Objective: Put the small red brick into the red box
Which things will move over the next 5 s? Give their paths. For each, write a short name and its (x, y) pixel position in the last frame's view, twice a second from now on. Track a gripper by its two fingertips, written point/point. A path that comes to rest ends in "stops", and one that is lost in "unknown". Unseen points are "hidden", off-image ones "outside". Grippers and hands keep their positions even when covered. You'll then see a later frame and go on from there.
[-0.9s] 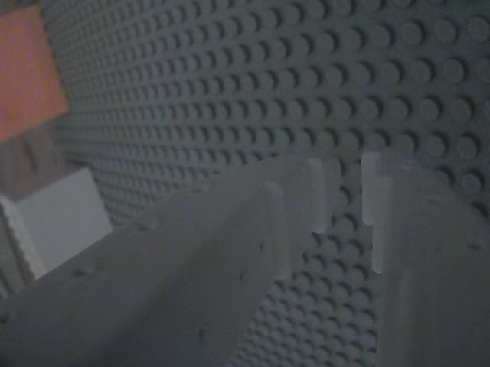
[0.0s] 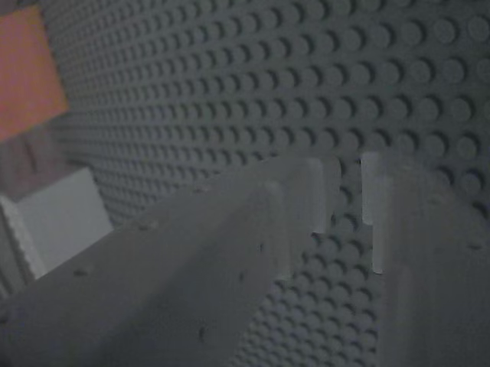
small red brick: hidden hidden hidden hidden hidden hidden (282, 167) (296, 166) (311, 166) (320, 166) (335, 150)
robot gripper: (335, 187)/(364, 186) (333, 187)/(364, 186) (331, 187)/(364, 186) (319, 186)/(364, 186) (269, 184)/(364, 185) (218, 182)/(364, 185) (185, 181)/(365, 184) (222, 183)/(365, 184) (259, 185)/(365, 184) (282, 186)/(365, 184) (286, 186)/(365, 184)

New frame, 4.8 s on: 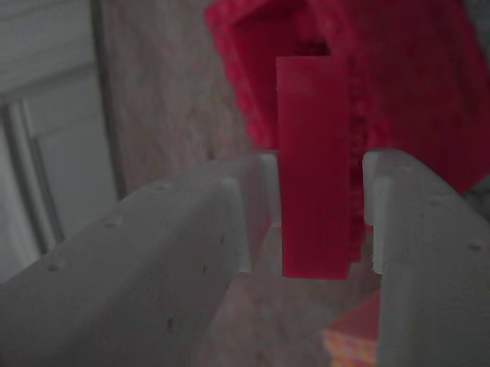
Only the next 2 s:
small red brick: (320, 167) (358, 125) (397, 84) hidden hidden
robot gripper: (282, 186)/(365, 184) (293, 187)/(364, 184) (305, 188)/(364, 184) (320, 188)/(364, 185) (335, 187)/(364, 186)

